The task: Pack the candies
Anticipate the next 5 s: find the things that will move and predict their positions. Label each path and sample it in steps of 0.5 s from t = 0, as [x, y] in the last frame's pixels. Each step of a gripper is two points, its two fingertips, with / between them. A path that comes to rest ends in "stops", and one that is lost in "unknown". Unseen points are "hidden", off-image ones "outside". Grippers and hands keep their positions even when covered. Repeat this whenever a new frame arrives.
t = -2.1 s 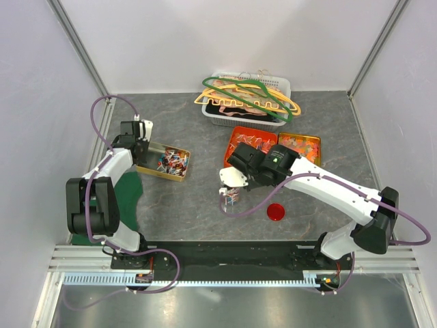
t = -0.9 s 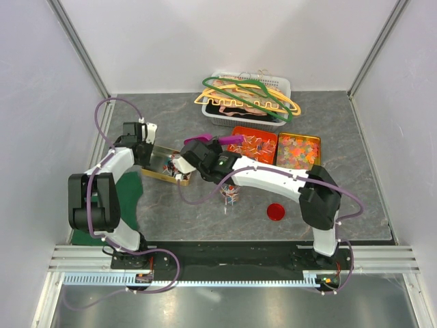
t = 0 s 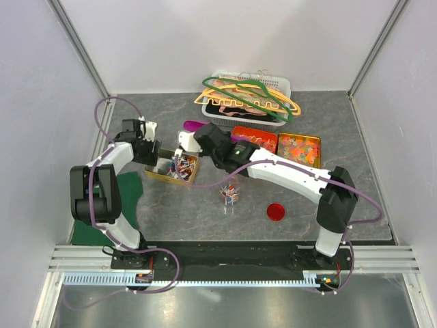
purple scoop: [213, 132] [213, 141] [209, 150] [205, 151] [203, 148] hidden [203, 151] [202, 153] stops
robot's left gripper: [142, 159]/[156, 162] [160, 126]/[172, 134] [176, 133]/[182, 141] [180, 137]/[184, 142] [185, 142]/[185, 142] [185, 143]/[185, 143] [183, 144]/[183, 144] [183, 145]/[183, 145] [181, 145]/[181, 145] stops
robot's right gripper: [220, 137]/[221, 131] [223, 146]/[225, 141] [217, 157]/[218, 151] [212, 155]/[213, 148] [211, 153]/[212, 147] [206, 157]/[211, 138] [211, 156]/[215, 142] [204, 158]/[208, 144] stops

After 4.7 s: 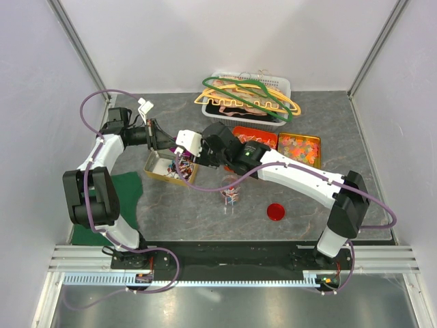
purple scoop: [200, 154] [199, 154] [199, 154] [199, 154] [200, 154] [200, 154] [200, 154] [200, 154] [204, 157] [209, 159] hidden
robot's left gripper: [180, 144]/[180, 144] [180, 145]/[180, 145] [180, 145]/[180, 145] [180, 145]/[180, 145] [181, 146]/[181, 146] [181, 146]/[181, 146] [181, 146]/[181, 146] [183, 146]/[183, 147] [183, 146]/[182, 148] [159, 136]/[163, 137] [146, 149]/[158, 148]
robot's right gripper: [204, 157]/[207, 145] [205, 155]/[206, 148] [205, 155]/[206, 149] [204, 156]/[206, 149] [202, 156]/[204, 149] [202, 156]/[204, 150] [201, 157]/[202, 150] [200, 156]/[201, 149] [206, 158]/[208, 152] [213, 156]/[214, 149] [215, 152]/[217, 146]

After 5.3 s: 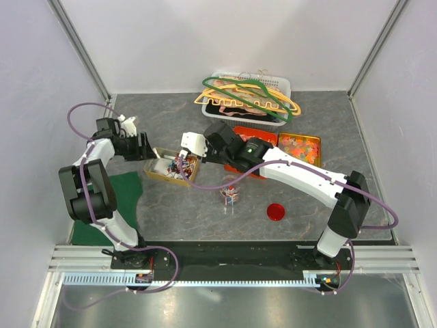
gold tin of lollipops: [171, 167] [172, 166] [173, 165] [177, 164] [182, 165] [179, 165] [173, 165] stops
purple scoop: hidden hidden hidden hidden hidden [210, 156] [204, 156] [194, 156] [194, 158] [193, 160] [191, 163]
robot's left gripper: [145, 158]/[157, 157] [149, 163]/[154, 163] [151, 165]/[154, 165] [154, 164]/[154, 164] [168, 166]/[168, 166] [162, 166]/[162, 166] [153, 165]/[153, 165] [152, 164]/[152, 164] stops
robot's right gripper: [216, 152]/[217, 145] [216, 151]/[217, 145] [216, 151]/[217, 145] [216, 151]/[217, 145] [214, 147]/[216, 140] [216, 155]/[215, 149] [210, 160]/[207, 155] [201, 159]/[198, 154] [200, 163]/[198, 158] [199, 167]/[196, 161] [195, 171]/[193, 165]

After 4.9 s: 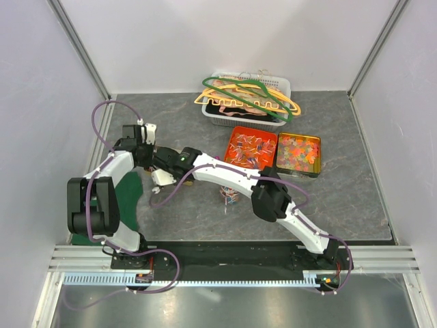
purple scoop: [193, 162] [187, 166] [189, 164] [196, 158] [196, 154] [198, 145] [203, 144] [200, 148] [192, 153] [187, 157] [184, 163]
robot's left gripper: [149, 162]/[149, 162] [147, 163]/[147, 163] [146, 162]/[146, 162] [146, 162]/[146, 162] [149, 160]/[149, 160] [159, 163]/[159, 163] [164, 163]/[164, 163] [155, 163]/[155, 163] [152, 163]/[152, 163] [149, 161]/[149, 161] [148, 163]/[148, 163]
robot's right gripper: [197, 170]/[194, 165] [189, 173]/[187, 167] [196, 171]/[195, 165] [202, 161]/[201, 156] [202, 158]/[200, 153] [201, 143]/[199, 137] [209, 145]/[206, 141] [206, 148]/[202, 144] [200, 152]/[196, 149] [192, 158]/[188, 154] [188, 169]/[185, 164]

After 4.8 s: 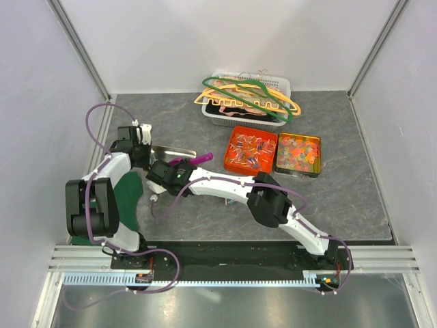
purple scoop: [187, 161] [180, 165] [178, 167] hidden hidden [185, 163] [196, 151] [221, 148] [250, 160] [261, 171] [259, 177]
robot's right gripper: [191, 165]/[188, 160] [182, 171]/[181, 166] [179, 175]/[179, 170] [183, 175]/[184, 169] [184, 174]/[185, 169] [188, 165]/[190, 160] [193, 154]/[195, 149] [233, 148]/[235, 142] [259, 165]/[259, 159] [268, 174]/[267, 167] [266, 178]/[265, 172]

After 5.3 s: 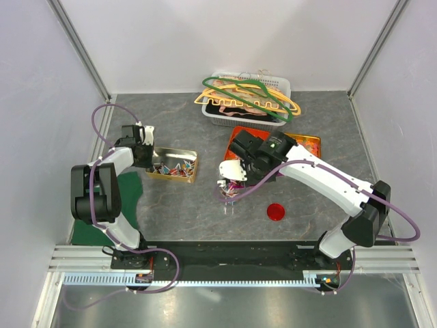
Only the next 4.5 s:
purple scoop: [256, 179] [256, 178] [255, 177] [256, 176] [260, 173] [265, 170] hidden [232, 152] [215, 143] [211, 144]
robot's left gripper: [151, 165]/[151, 165] [151, 165]/[151, 165] [150, 165]/[150, 165] [150, 165]/[150, 165] [150, 165]/[150, 165] [150, 165]/[150, 165] [146, 164]/[154, 165] [148, 132]/[165, 138] [176, 135]/[184, 143] [182, 138]/[185, 146]
robot's right gripper: [267, 179]/[265, 172] [269, 176]/[268, 170] [271, 175]/[269, 168] [268, 174]/[266, 168] [266, 173]/[264, 167] [265, 170]/[263, 163] [258, 161]/[257, 154] [238, 157]/[238, 150] [221, 152]/[222, 145] [221, 146]/[223, 140]

